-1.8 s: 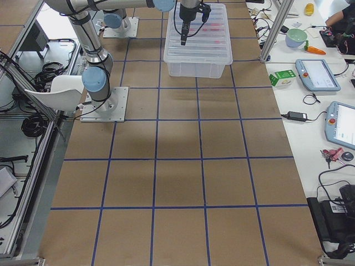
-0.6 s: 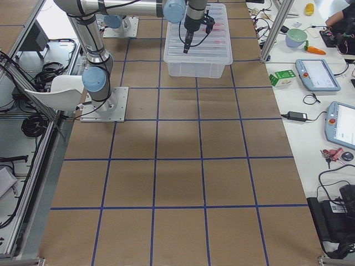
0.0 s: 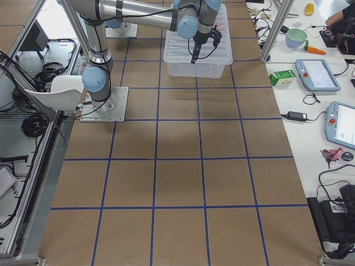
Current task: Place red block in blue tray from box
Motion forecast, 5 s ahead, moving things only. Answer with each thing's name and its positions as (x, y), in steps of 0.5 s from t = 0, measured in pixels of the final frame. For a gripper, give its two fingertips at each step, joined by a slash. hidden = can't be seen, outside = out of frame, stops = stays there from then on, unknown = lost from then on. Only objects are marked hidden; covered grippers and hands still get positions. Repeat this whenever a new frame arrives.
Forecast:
clear plastic box lid: (198, 32) (198, 32) (198, 34) (198, 38) (198, 42) (198, 47) (199, 51) (199, 53) (199, 55) stops
robot's left gripper: outside outside outside outside outside outside/(190, 1) outside/(190, 4) (193, 4)/(192, 11) (192, 12)/(191, 19) (191, 20)/(190, 27) (192, 23)/(191, 30)
robot's right gripper: (195, 52)/(193, 63) (198, 58)/(196, 69) (199, 63)/(197, 74) (200, 67)/(198, 78) (201, 73)/(199, 84) (201, 79)/(200, 90) (201, 84)/(201, 95) (201, 86)/(201, 98) (201, 89)/(201, 101) (205, 81)/(206, 94) (205, 66)/(206, 79)

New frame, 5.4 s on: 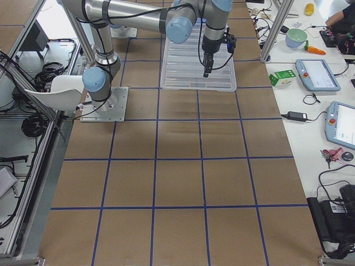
clear plastic box lid: (199, 56) (199, 56) (199, 56) (199, 56) (199, 56) (199, 56) (199, 56) (199, 54) (199, 50) (199, 46) (199, 42)
robot's left gripper: (191, 25)/(190, 32) (191, 28)/(190, 35) (191, 29)/(191, 32) (195, 18)/(195, 20) (198, 0)/(198, 3) outside outside (196, 5)/(195, 7) (196, 10)/(195, 12) (197, 6)/(196, 11) outside/(195, 1)
robot's right gripper: (205, 64)/(206, 77) (204, 64)/(205, 76) (204, 64)/(204, 77) (204, 66)/(204, 79) (195, 82)/(195, 94) (189, 91)/(187, 104) (190, 94)/(189, 107) (192, 90)/(191, 103) (194, 87)/(195, 99) (195, 82)/(196, 94) (195, 76)/(196, 88)

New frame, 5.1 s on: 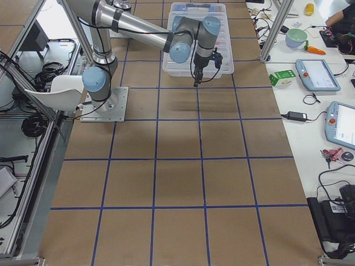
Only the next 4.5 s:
clear plastic box lid: (199, 41) (198, 38) (198, 35) (198, 33) stops
robot's right gripper: (195, 75)/(195, 86) (195, 70)/(195, 81) (195, 67)/(194, 78) (195, 65)/(194, 77) (195, 63)/(194, 74) (196, 60)/(196, 71) (200, 52)/(200, 63) (191, 44)/(190, 56) (188, 41)/(187, 53) (187, 41)/(187, 52)

